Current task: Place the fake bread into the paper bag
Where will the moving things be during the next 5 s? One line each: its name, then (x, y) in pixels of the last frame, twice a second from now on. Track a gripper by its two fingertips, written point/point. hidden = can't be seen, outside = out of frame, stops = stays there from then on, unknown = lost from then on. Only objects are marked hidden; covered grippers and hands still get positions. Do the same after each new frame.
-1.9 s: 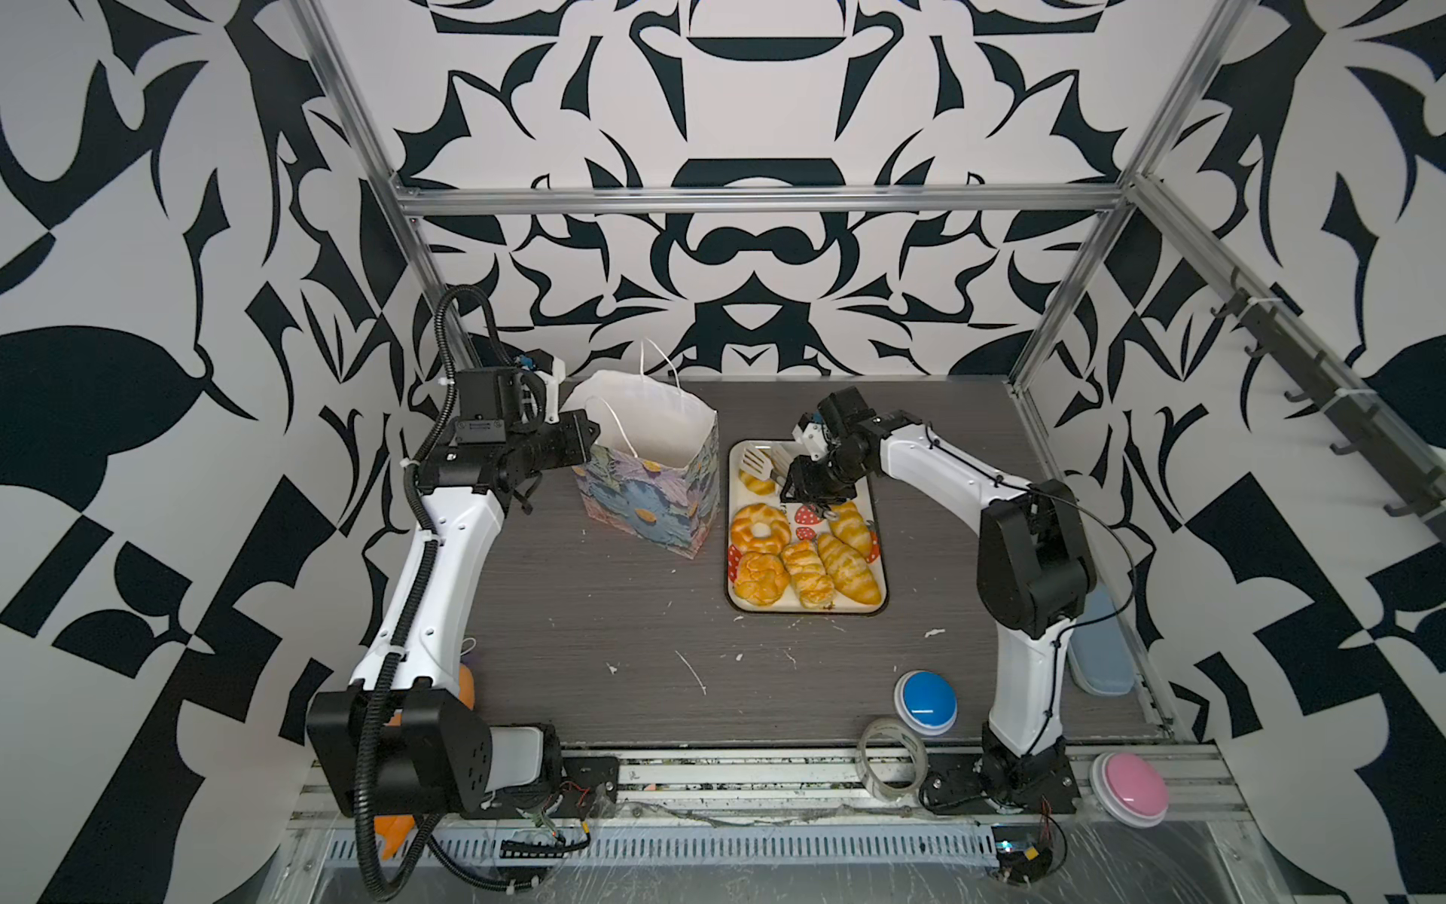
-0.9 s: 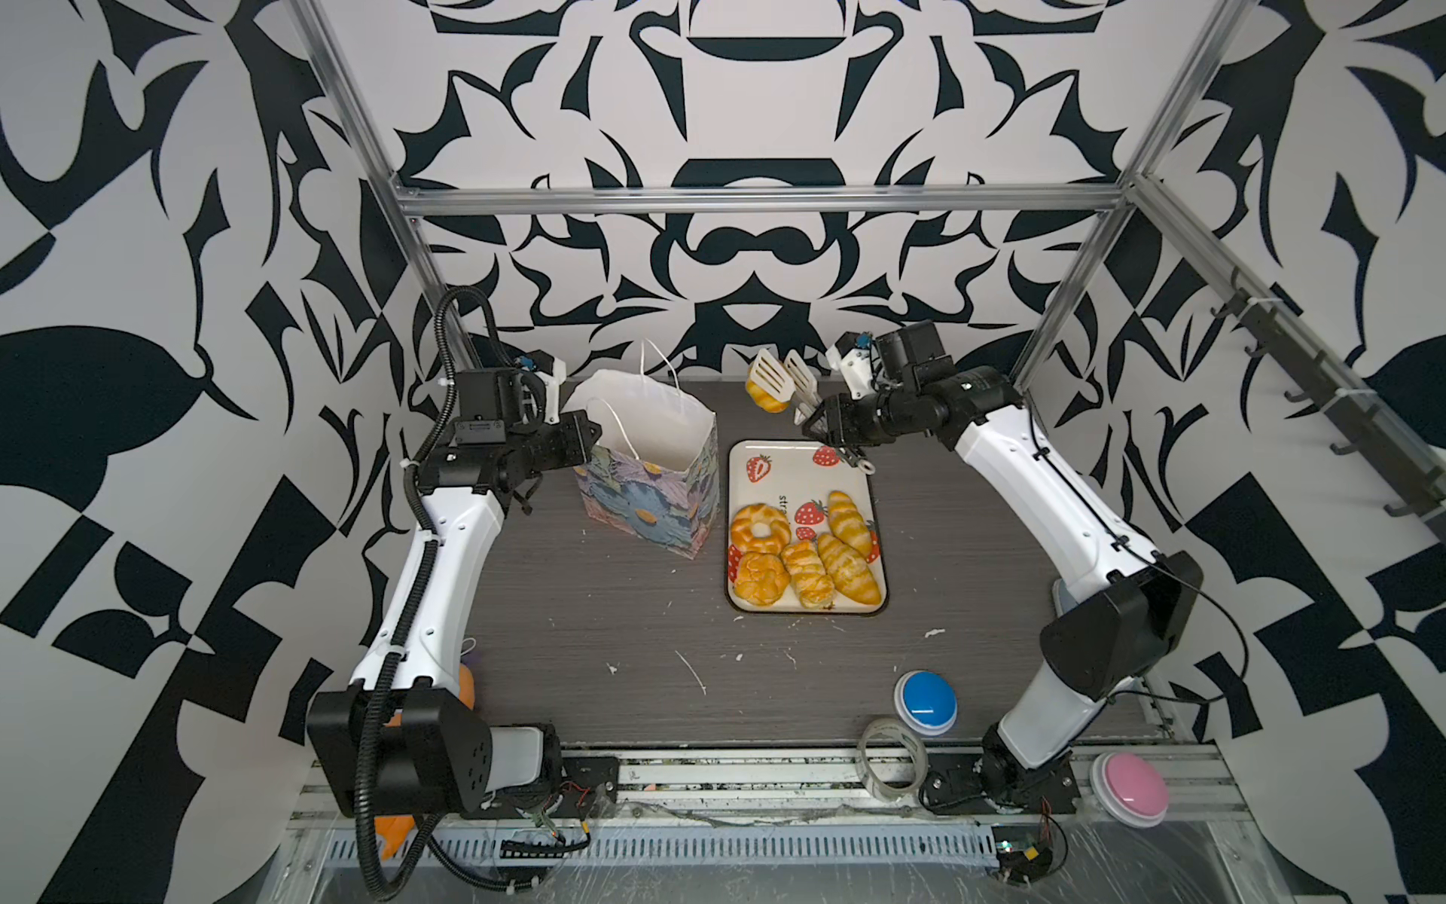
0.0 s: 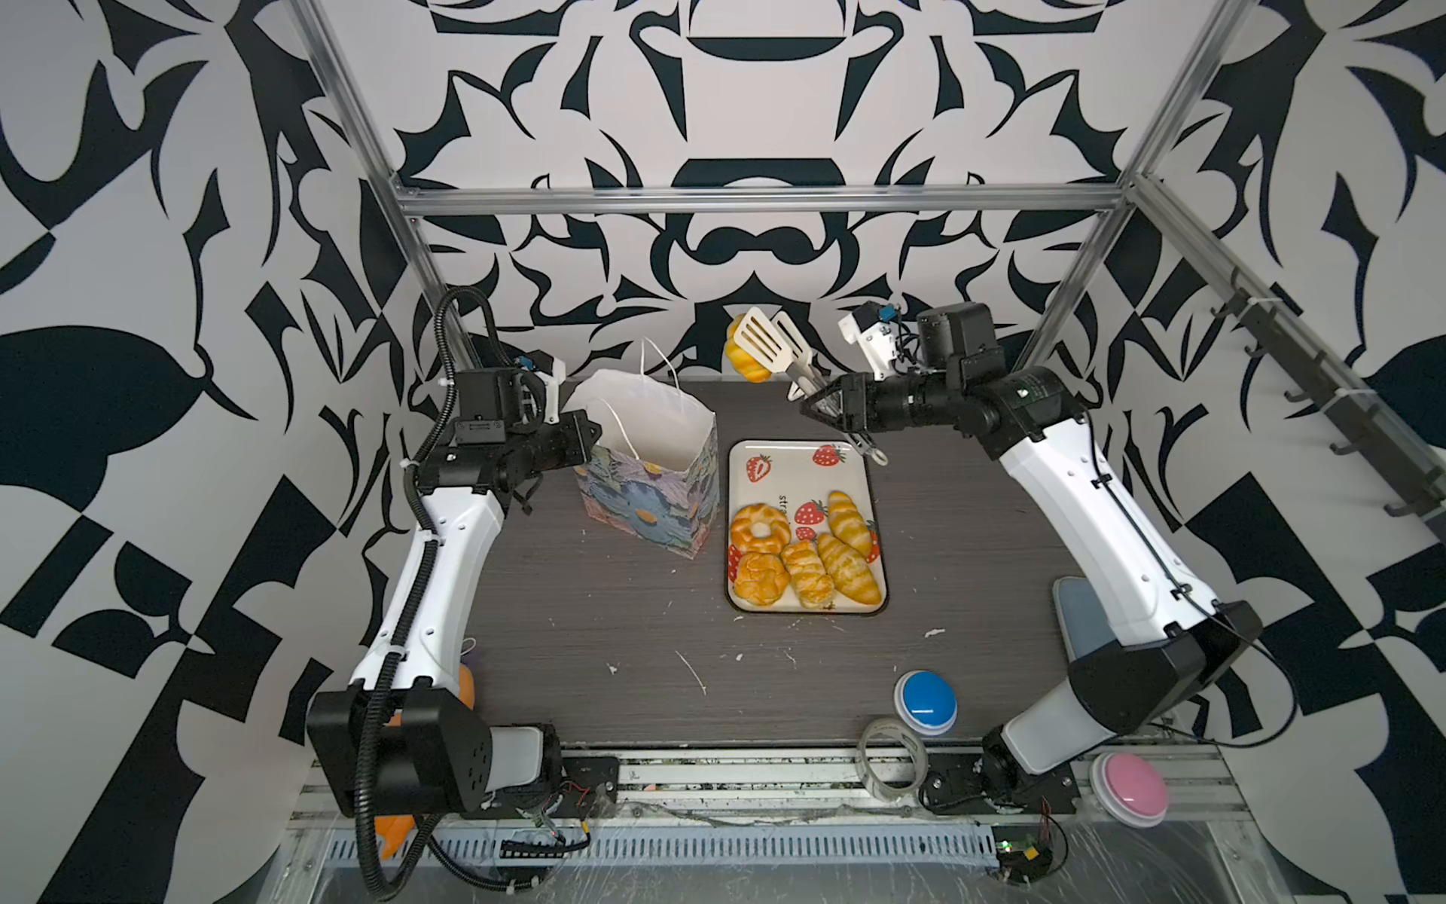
small round bun: (750, 353) (705, 354) (668, 381) (662, 396) (660, 408) hidden hidden hidden hidden hidden hidden
tongs with white slotted tips: (802, 380) (766, 381) (732, 401) (725, 414) (719, 424) (717, 425) (733, 418) (813, 391) (863, 411) (872, 457) (874, 491)
robot's right gripper: (800, 408)/(816, 409) (769, 416)/(781, 415) (736, 436)/(749, 434) (724, 445)/(736, 444) (719, 454)/(732, 455) (716, 456)/(733, 456) (727, 454)/(745, 453) (810, 420)/(828, 421) (851, 436)/(871, 443) (859, 478)/(882, 485) (860, 513)/(885, 518)

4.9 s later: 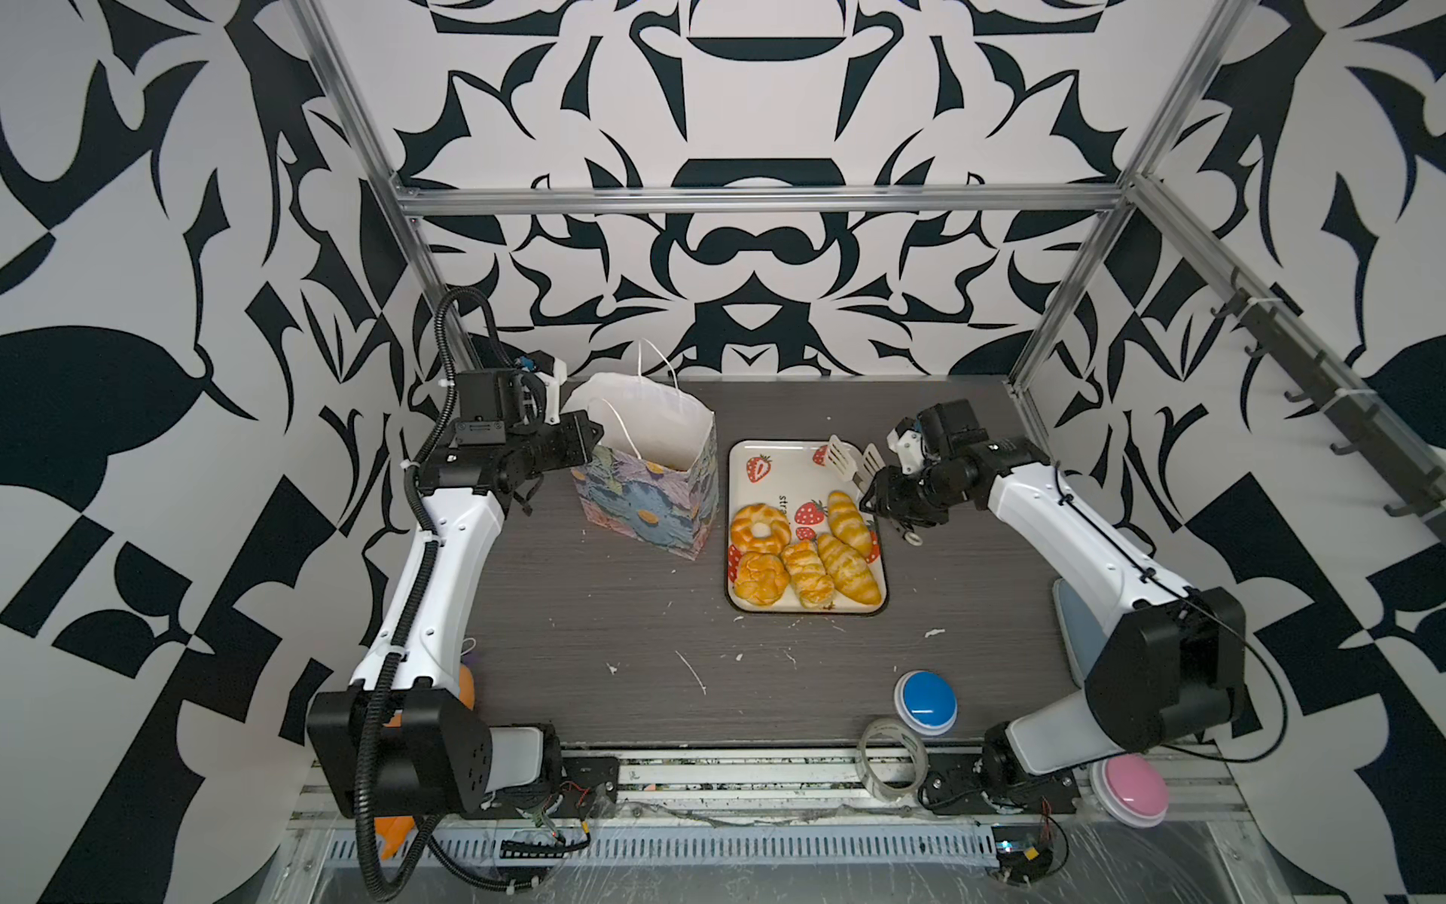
long bread roll: (852, 527) (852, 527) (852, 527) (852, 525) (852, 524) (849, 506) (839, 466) (818, 400) (768, 323) (709, 305) (669, 357)
tongs with white slotted tips: (874, 486) (873, 510) (871, 527) (867, 533) (867, 533) (869, 517) (867, 481) (852, 425) (816, 364) (768, 350) (723, 384)
robot's right gripper: (861, 507)/(885, 513) (865, 526)/(891, 530) (860, 550)/(887, 552) (859, 554)/(886, 554) (863, 558)/(889, 557) (866, 556)/(886, 556) (860, 505)/(880, 504) (843, 447)/(862, 448) (811, 392)/(828, 392) (767, 383)/(780, 381) (725, 418)/(737, 416)

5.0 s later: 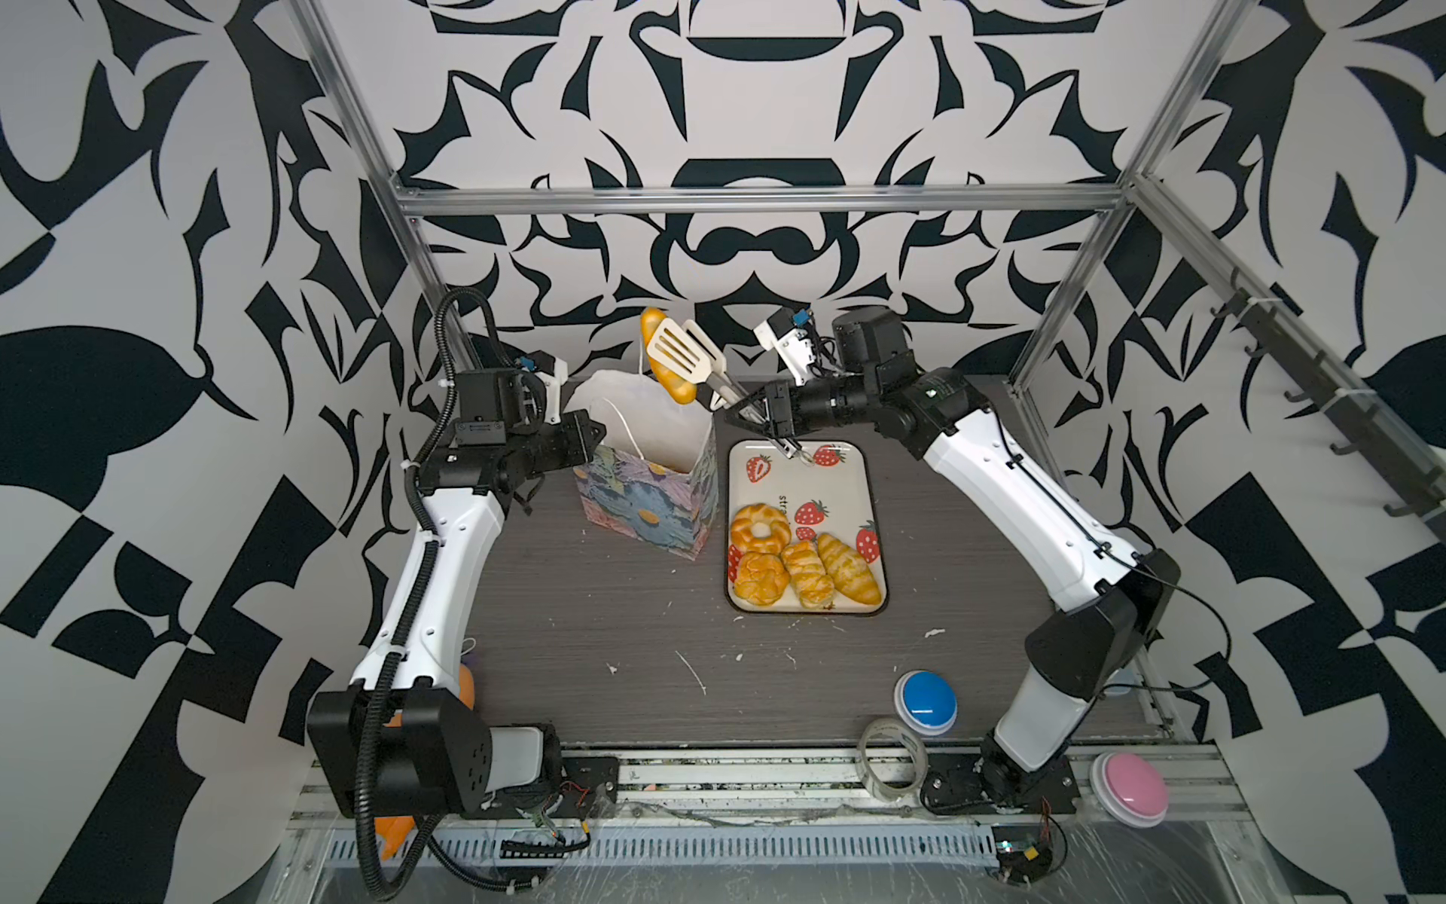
long bread roll: (669, 357) (647, 408) (648, 418) hidden hidden hidden hidden hidden hidden hidden hidden
tongs with white slotted tips: (723, 384) (705, 433) (705, 438) (708, 431) (725, 416) (798, 393) (815, 426) (821, 457) (821, 490) (821, 515) (819, 531)
robot's right gripper: (725, 418)/(737, 416) (708, 461)/(720, 458) (706, 466)/(722, 463) (706, 465)/(723, 462) (728, 453)/(746, 447) (791, 424)/(810, 420) (815, 449)/(834, 449) (816, 482)/(834, 484) (810, 514)/(828, 517) (813, 544)/(832, 547) (815, 553)/(834, 556)

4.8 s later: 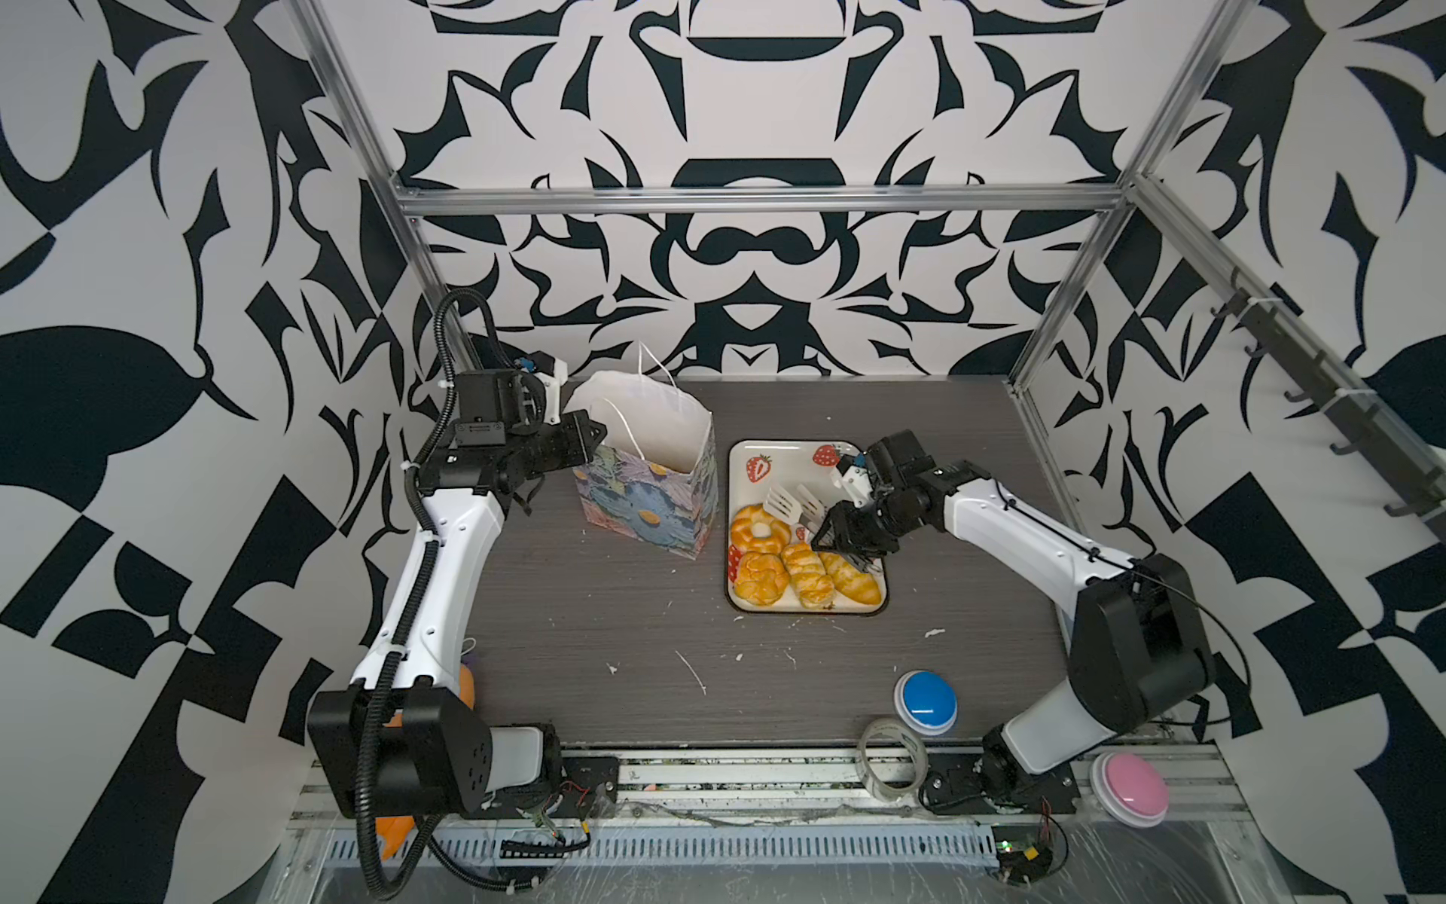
ring-shaped bread: (759, 531) (759, 531) (759, 531) (759, 531) (759, 531) (760, 531) (768, 510) (777, 479) (782, 440) (760, 398) (719, 391)
tongs with white slotted tips: (820, 527) (818, 536) (817, 538) (815, 537) (813, 536) (813, 536) (821, 519) (833, 493) (840, 460) (826, 426) (794, 419)
robot's right gripper: (813, 547)/(832, 550) (813, 559)/(832, 561) (813, 562)/(832, 563) (812, 566)/(830, 565) (809, 565)/(827, 563) (812, 565)/(825, 563) (810, 557)/(822, 555) (822, 534)/(833, 534) (833, 481)/(844, 481) (819, 444)/(830, 445) (798, 430)/(807, 430)

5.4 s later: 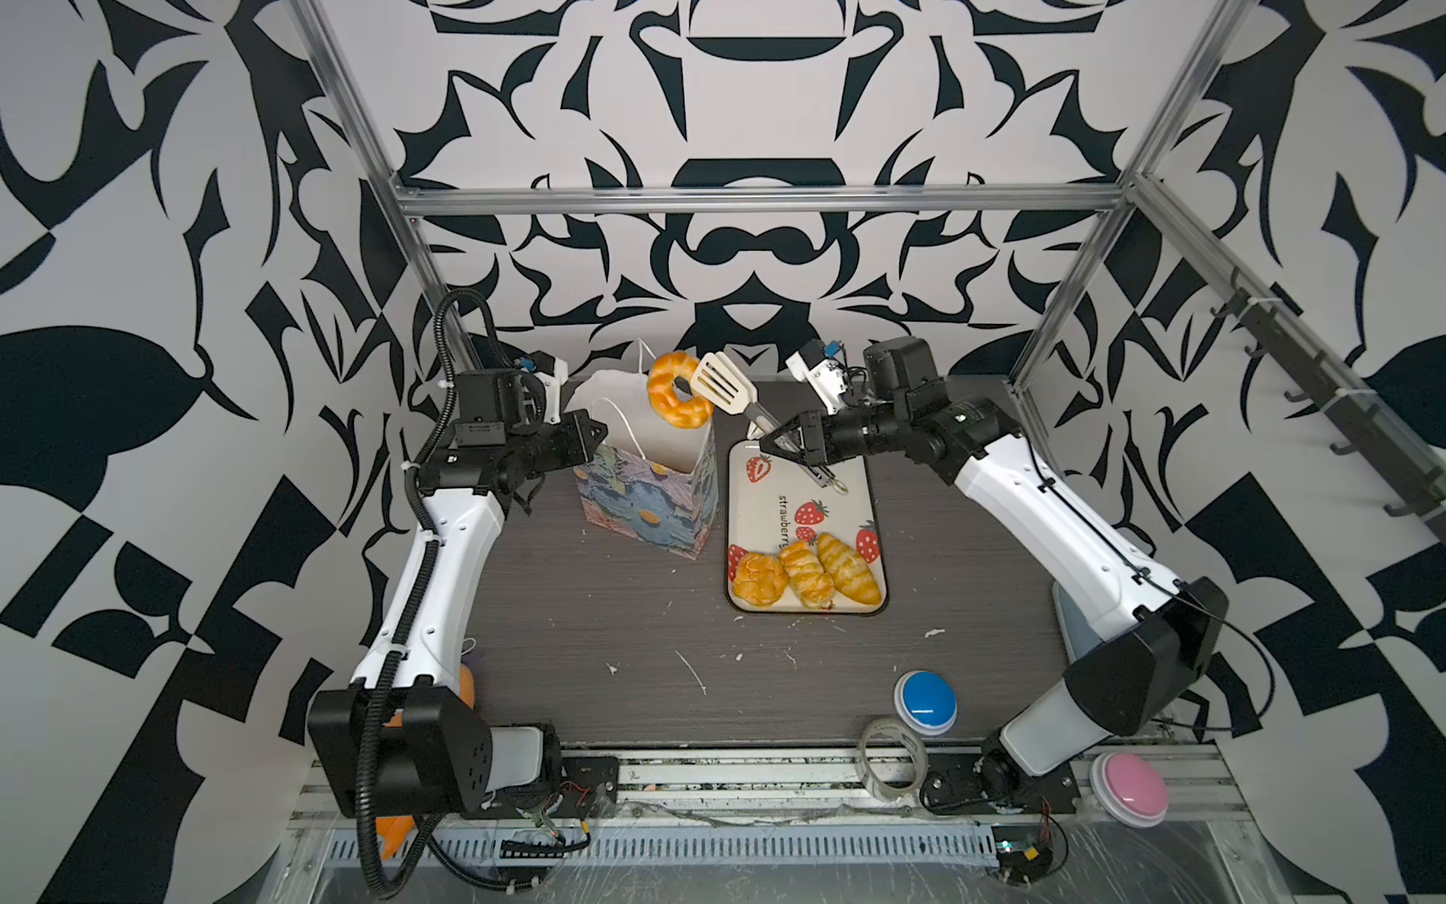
ring-shaped bread: (682, 391) (658, 409) (660, 408) (659, 418) (655, 451) (651, 470) stops
tongs with white slotted tips: (766, 418) (739, 431) (741, 430) (738, 431) (737, 429) (749, 431) (783, 445) (834, 500) (886, 542) (890, 563) (883, 567)
robot's right gripper: (760, 446)/(769, 445) (740, 457)/(749, 456) (740, 457)/(749, 456) (738, 460)/(747, 459) (737, 460)/(749, 459) (740, 463)/(752, 461) (785, 469)/(799, 466) (829, 536)/(845, 535) (874, 566)/(894, 565) (883, 588)/(906, 586) (879, 592)/(906, 590)

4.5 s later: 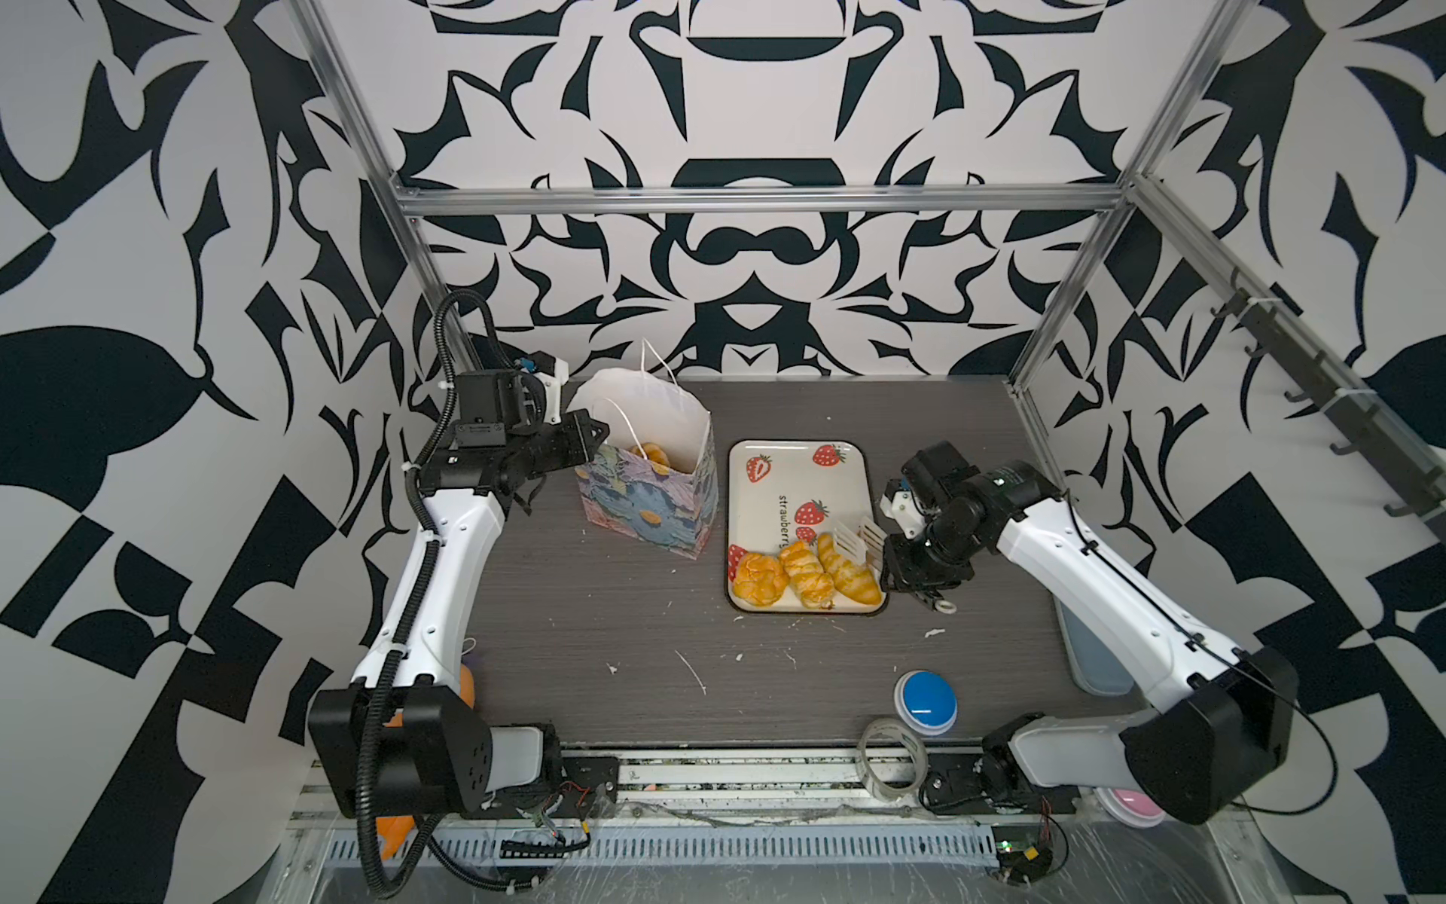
striped oval bread: (850, 570) (850, 570) (850, 570) (850, 572) (850, 574) (850, 574) (850, 560) (844, 533) (822, 490) (787, 448) (752, 407)
tongs with white slotted tips: (890, 563) (883, 567) (881, 565) (878, 565) (876, 565) (872, 563) (875, 556) (873, 536) (857, 499) (831, 464) (804, 429)
robot's right gripper: (883, 588)/(906, 586) (879, 592)/(906, 590) (876, 591)/(903, 589) (874, 591)/(901, 590) (870, 590)/(897, 589) (867, 592)/(892, 592) (871, 589)/(890, 589) (871, 559)/(889, 560) (855, 519)/(871, 521) (834, 479)/(848, 482) (798, 457)/(810, 458)

